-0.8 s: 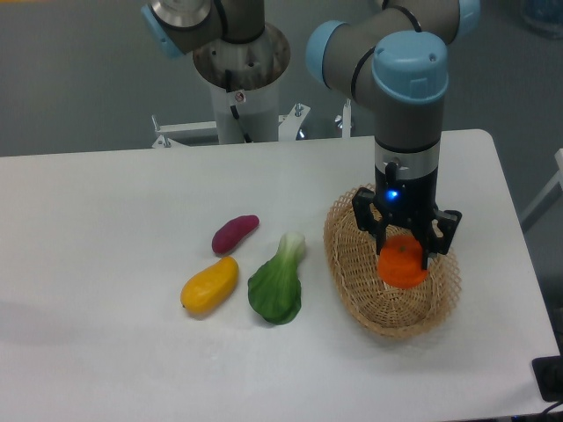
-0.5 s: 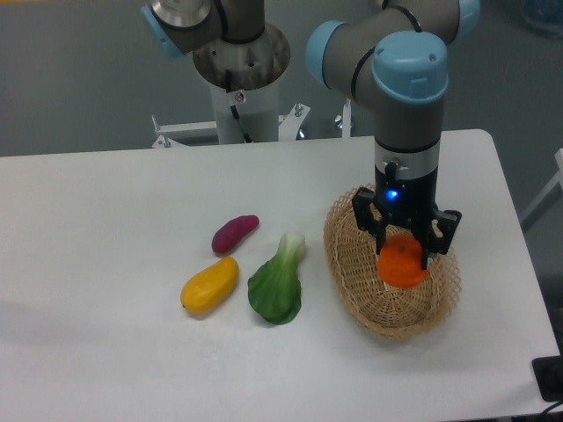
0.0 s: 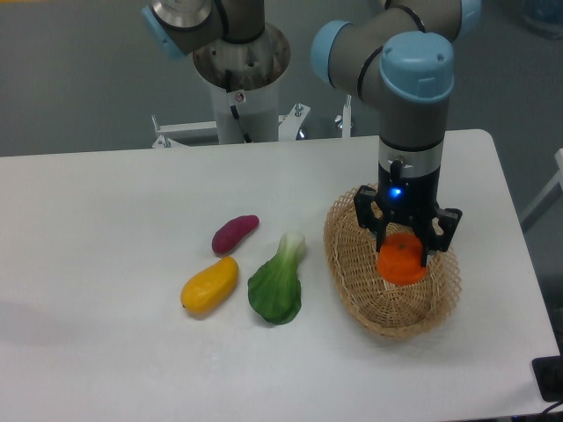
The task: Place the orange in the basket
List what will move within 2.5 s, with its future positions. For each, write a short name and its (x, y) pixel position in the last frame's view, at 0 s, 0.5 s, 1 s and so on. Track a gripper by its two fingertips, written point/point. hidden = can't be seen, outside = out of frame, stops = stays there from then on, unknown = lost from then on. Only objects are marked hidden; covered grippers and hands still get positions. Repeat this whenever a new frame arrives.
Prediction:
orange: (402, 258) (394, 253) (387, 242) (376, 233) stops
gripper: (423, 260)/(383, 248) (414, 258)/(376, 243) (404, 247)/(376, 228) (390, 239)/(365, 220) (389, 239)/(361, 218) (404, 243)/(366, 217)

